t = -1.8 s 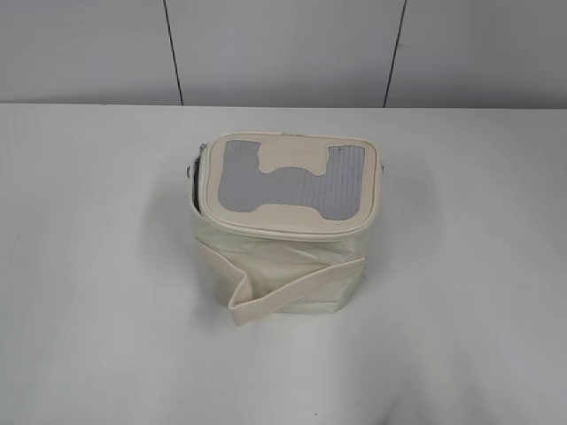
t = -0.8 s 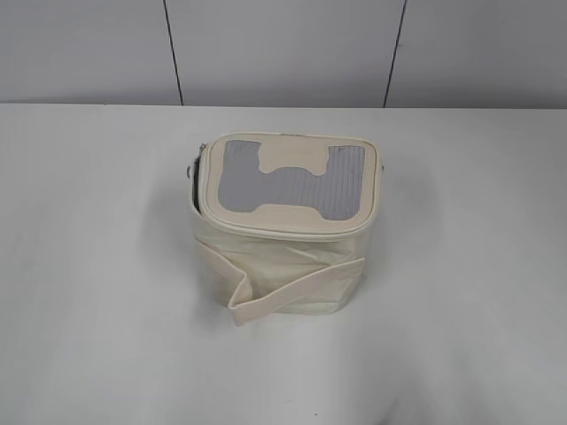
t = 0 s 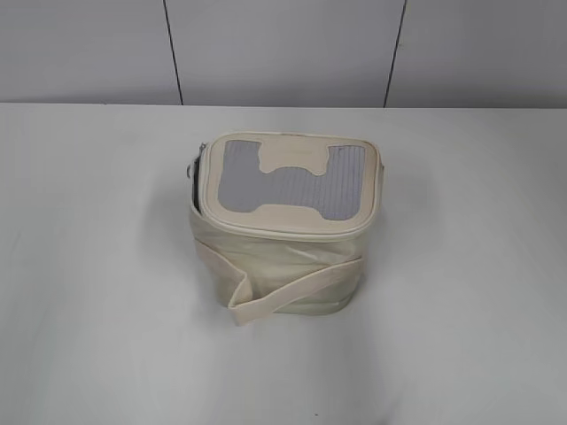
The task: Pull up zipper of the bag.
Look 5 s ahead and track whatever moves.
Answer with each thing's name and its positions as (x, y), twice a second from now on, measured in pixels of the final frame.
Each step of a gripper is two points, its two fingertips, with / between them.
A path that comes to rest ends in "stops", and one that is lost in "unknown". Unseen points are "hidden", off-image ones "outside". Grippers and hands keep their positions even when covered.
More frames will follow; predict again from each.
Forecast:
metal ring zipper pull: (383, 168) (383, 168) (383, 168) (383, 168) (383, 168) (383, 171) (382, 193) stops
robot's left gripper: outside (27, 146)/(46, 140) (120, 153)/(134, 147) (149, 159)/(160, 152) (149, 159)/(160, 152) (149, 159)/(160, 152) (147, 150)/(160, 149) (184, 192)/(197, 206) (181, 185)/(196, 199) (173, 162)/(190, 176) (183, 161)/(183, 161)
robot's right gripper: outside (346, 83)/(363, 72) (281, 55)/(293, 48) (260, 96)/(272, 90) (234, 127)/(246, 119) (229, 153)/(237, 147) stops

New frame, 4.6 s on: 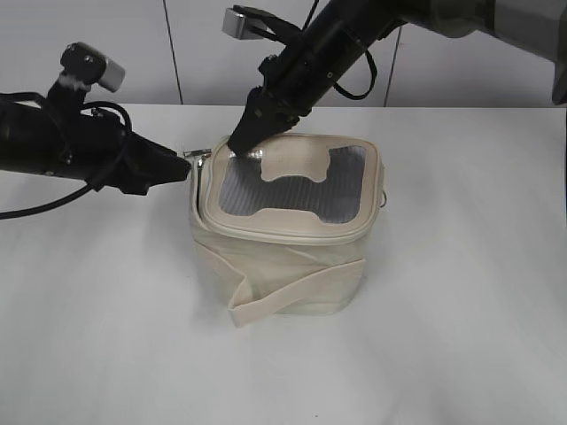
metal ring zipper pull: (191, 158) (193, 159) (182, 184) (186, 232) (234, 271) (282, 269) (289, 270) (276, 274) stops
robot's left gripper: (175, 161)/(187, 171) (184, 164)/(184, 164) (154, 195)/(154, 195) (179, 261)/(179, 261) (229, 290)/(229, 290) (292, 279)/(292, 279) (266, 297)/(277, 313) (166, 174)/(188, 186) (210, 71)/(229, 72) (315, 101)/(332, 106) (325, 137)/(341, 147)
robot's right gripper: (233, 153)/(236, 150) (233, 152)/(236, 150) (229, 153)/(233, 151) (221, 154)/(225, 153) (223, 153)/(227, 152) (225, 153)/(229, 152) (227, 150)/(235, 148) (290, 99)/(311, 101) (385, 123)/(408, 126) (381, 206)/(403, 204) (386, 215)/(410, 213)

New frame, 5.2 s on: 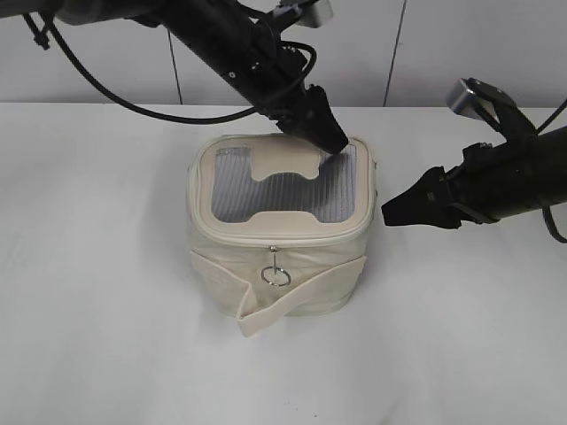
metal ring zipper pull: (276, 270) (278, 271) (275, 270) (275, 269) (277, 269) (279, 269) (278, 268) (274, 265) (270, 264) (268, 264) (266, 264)
metal ring zipper pull: (376, 189) (376, 192) (376, 193) (376, 196) (381, 200) (385, 204) (366, 218) (312, 246) (292, 260) (291, 265) (289, 271)
robot's left gripper: (328, 138)/(343, 149) (334, 148)/(336, 150) (333, 144)/(335, 146) (333, 145)/(335, 147) (333, 145)/(334, 146) (332, 145)/(334, 146) (332, 145)/(333, 146) (332, 145)/(333, 147) (332, 146)/(334, 147) (332, 145)/(336, 148) (308, 98)/(323, 103)
robot's right gripper: (387, 215)/(410, 213) (393, 208)/(418, 203) (381, 202)/(403, 189) (362, 212)/(382, 199) (360, 199)/(362, 198) (376, 218)/(376, 218) (403, 248)/(403, 248) (322, 301)/(322, 300) (251, 290)/(252, 289) (264, 330)/(273, 318) (382, 310)/(408, 282)

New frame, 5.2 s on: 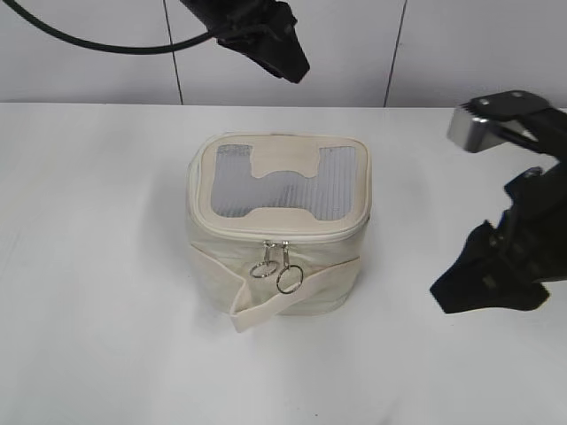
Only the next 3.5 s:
robot's left gripper: (285, 68)/(300, 74) (76, 85)/(100, 92) outside stops
robot's right gripper: (443, 302)/(473, 281) (538, 313)/outside outside outside stops

